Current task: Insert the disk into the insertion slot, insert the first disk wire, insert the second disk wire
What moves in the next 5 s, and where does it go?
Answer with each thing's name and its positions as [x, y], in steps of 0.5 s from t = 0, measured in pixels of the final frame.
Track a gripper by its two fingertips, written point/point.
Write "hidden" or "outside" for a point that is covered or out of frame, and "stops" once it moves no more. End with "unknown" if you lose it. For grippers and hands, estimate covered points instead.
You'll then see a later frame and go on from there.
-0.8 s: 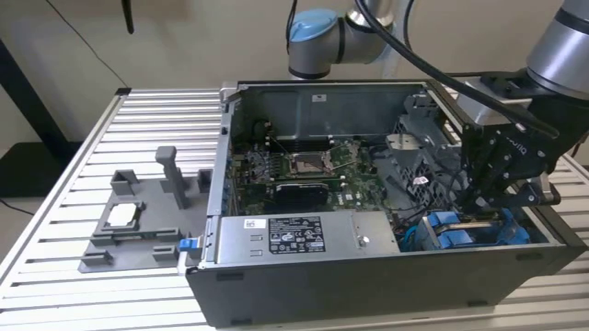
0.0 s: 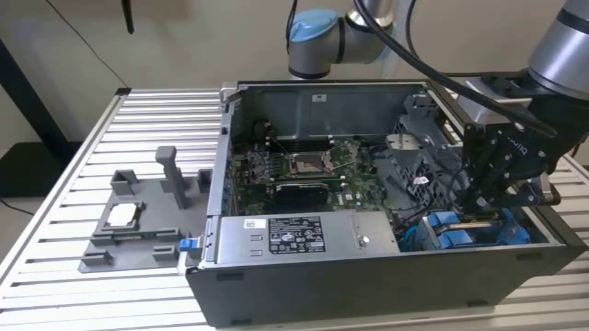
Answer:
gripper: [465, 206]/[467, 210] [467, 206]/[469, 210] [467, 207]/[469, 211] [466, 207]/[469, 210] [466, 207]/[469, 210] [466, 208]/[468, 211] [465, 210]/[468, 213] [465, 210]/[468, 213] [464, 208]/[469, 216] [466, 199]/[475, 212] [474, 188]/[483, 200]

